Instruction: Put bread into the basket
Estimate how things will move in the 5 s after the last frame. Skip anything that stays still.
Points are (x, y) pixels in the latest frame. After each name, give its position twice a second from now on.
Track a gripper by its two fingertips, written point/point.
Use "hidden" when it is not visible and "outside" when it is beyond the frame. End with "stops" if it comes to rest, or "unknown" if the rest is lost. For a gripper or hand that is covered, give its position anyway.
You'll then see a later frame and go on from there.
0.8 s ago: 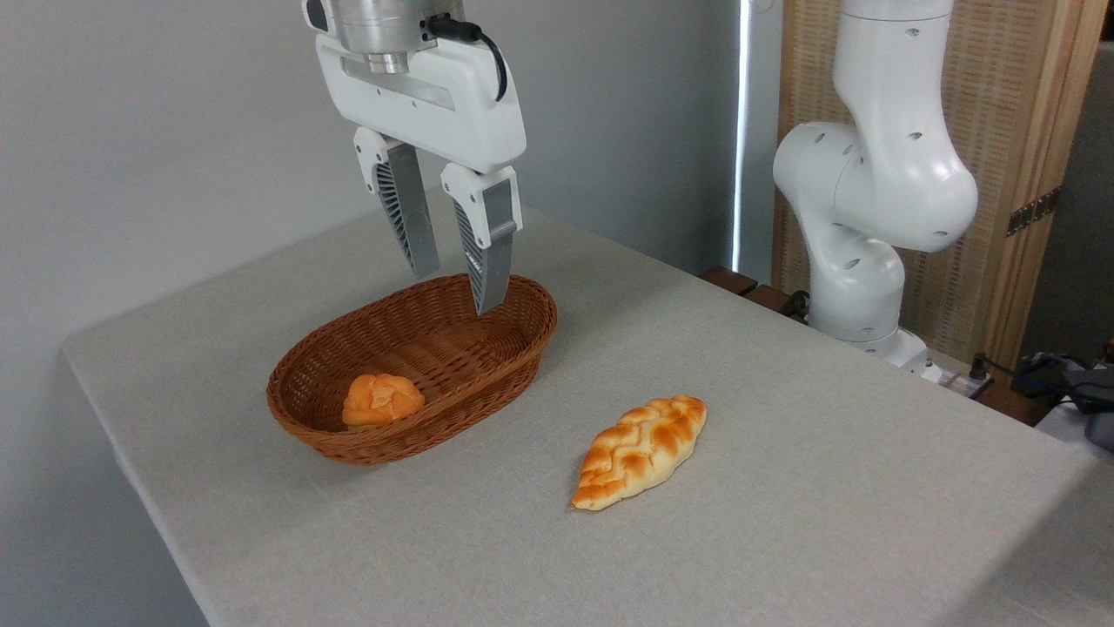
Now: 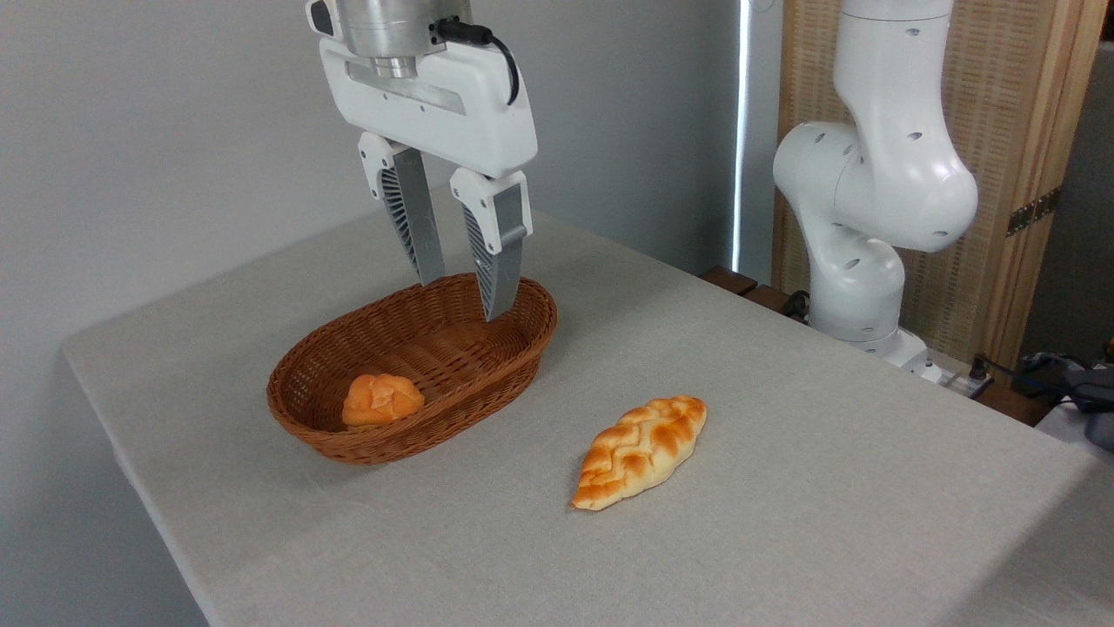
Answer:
long braided bread loaf: (639, 451) (639, 451) (639, 451) (639, 451) (639, 451) (639, 451) (637, 449) (637, 449) (638, 449) (589, 420) (514, 324)
robot gripper: (432, 284)/(494, 319) (493, 315)/(554, 354) (555, 346)/(615, 390) (601, 383)/(655, 425) (621, 408)/(670, 447) (631, 424)/(676, 461) (632, 430)/(674, 467) (630, 430)/(668, 465) (634, 433)/(663, 458) (585, 400)/(613, 423) (510, 307)/(536, 327)

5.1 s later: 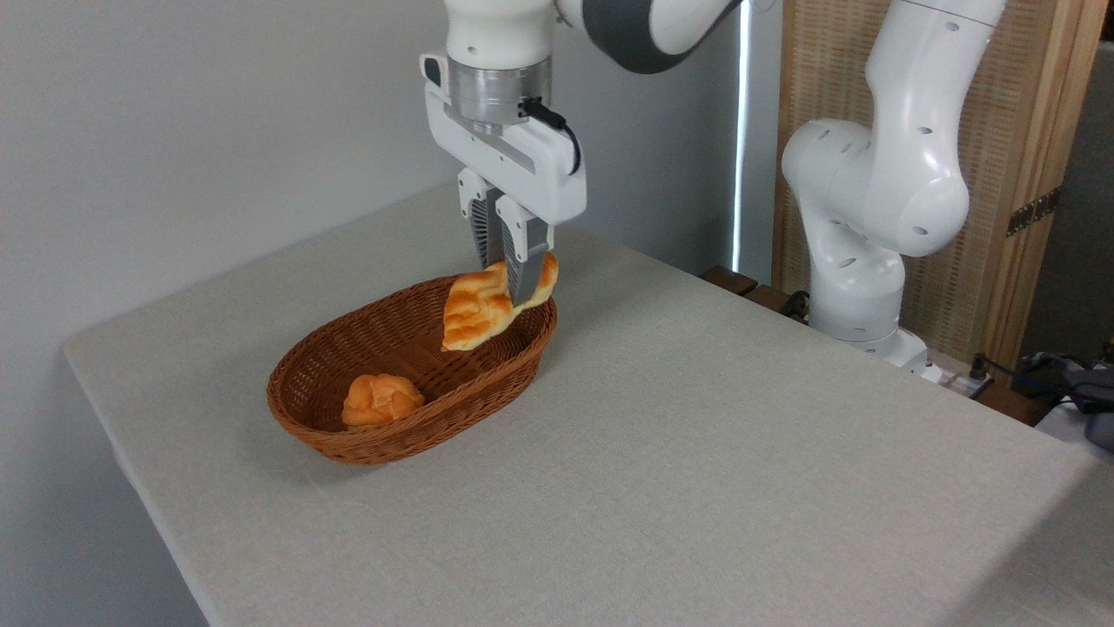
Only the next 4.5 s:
long braided bread loaf: (498, 301) (460, 313) (453, 321) (452, 329) (458, 343) stops
robot gripper: (494, 286)/(520, 305) (456, 298)/(479, 316) (449, 307)/(474, 327) (445, 311)/(474, 337) (442, 311)/(476, 342) (422, 281)/(461, 311) (429, 251)/(480, 283) (463, 235)/(527, 272) (431, 270)/(495, 309) (410, 300)/(477, 339)

